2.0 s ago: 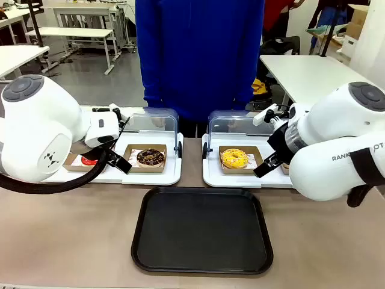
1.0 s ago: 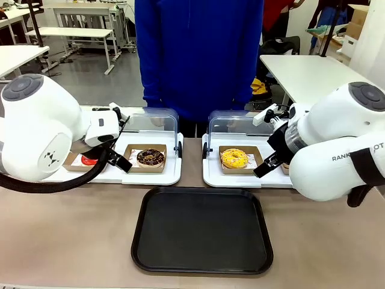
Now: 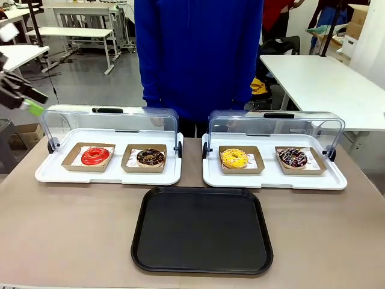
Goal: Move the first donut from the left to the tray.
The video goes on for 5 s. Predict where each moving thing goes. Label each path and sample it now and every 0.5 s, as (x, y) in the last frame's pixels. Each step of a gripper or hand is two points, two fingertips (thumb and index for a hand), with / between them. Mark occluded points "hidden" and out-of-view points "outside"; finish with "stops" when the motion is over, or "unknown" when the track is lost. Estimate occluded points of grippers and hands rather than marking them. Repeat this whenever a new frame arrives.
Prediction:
hand on the left: (161, 125)/(158, 127) (161, 125)/(158, 127) (162, 125)/(158, 127) (162, 124)/(159, 127) (163, 124)/(159, 126) (163, 125)/(159, 127) (163, 125)/(159, 127) (144, 106)/(137, 111) (92, 94)/(87, 107) (80, 93)/(76, 108) (80, 95)/(76, 110)
hand on the right: (228, 126)/(231, 129) (228, 126)/(231, 129) (229, 126)/(232, 129) (229, 126)/(232, 129) (230, 126)/(233, 129) (230, 126)/(233, 129) (230, 126)/(233, 129) (230, 126)/(233, 129) (229, 126)/(232, 129) (222, 126)/(225, 129) (215, 125)/(218, 128)
robot's left gripper: (47, 114)/(51, 103) (18, 119)/(26, 106) (28, 117)/(35, 104) stops
robot's right gripper: outside/(384, 117) outside outside stops

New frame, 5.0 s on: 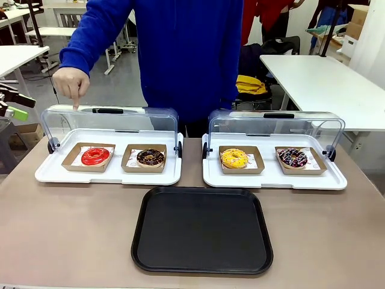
hand on the right: (215, 125)/(218, 128) (223, 124)/(226, 127) (228, 125)/(231, 128) stops
robot's left gripper: (27, 118)/(35, 105) (28, 119)/(35, 105) (46, 135)/(55, 116) (59, 153)/(68, 134) (66, 160)/(73, 141) (68, 164)/(75, 146) (68, 170)/(75, 151) (69, 172)/(77, 153) (73, 172)/(77, 163) (74, 168)/(75, 166) (73, 168)/(73, 167)

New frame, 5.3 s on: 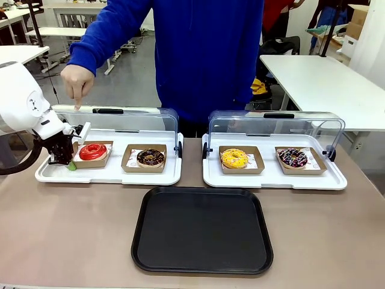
red donut in cardboard box: (90, 154) (90, 154) (90, 144) (109, 136) (130, 147) (150, 162) (171, 178) (183, 191) (192, 204) (202, 217) (204, 220)
robot's left gripper: (73, 168)/(73, 168) (73, 168)/(73, 167) (73, 158)/(73, 157) (89, 147)/(89, 147) (115, 162)/(115, 161) (117, 176)/(118, 176) (137, 185)/(138, 185) (188, 219)/(188, 218) (190, 229)/(191, 229) (184, 240)/(184, 239) (183, 247)/(184, 240)

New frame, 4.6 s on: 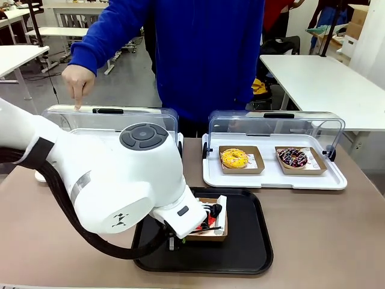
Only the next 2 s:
robot's left gripper: (184, 242)/(184, 241) (183, 250)/(185, 236) (186, 247)/(187, 230) (185, 242)/(187, 208) (185, 243)/(186, 208)

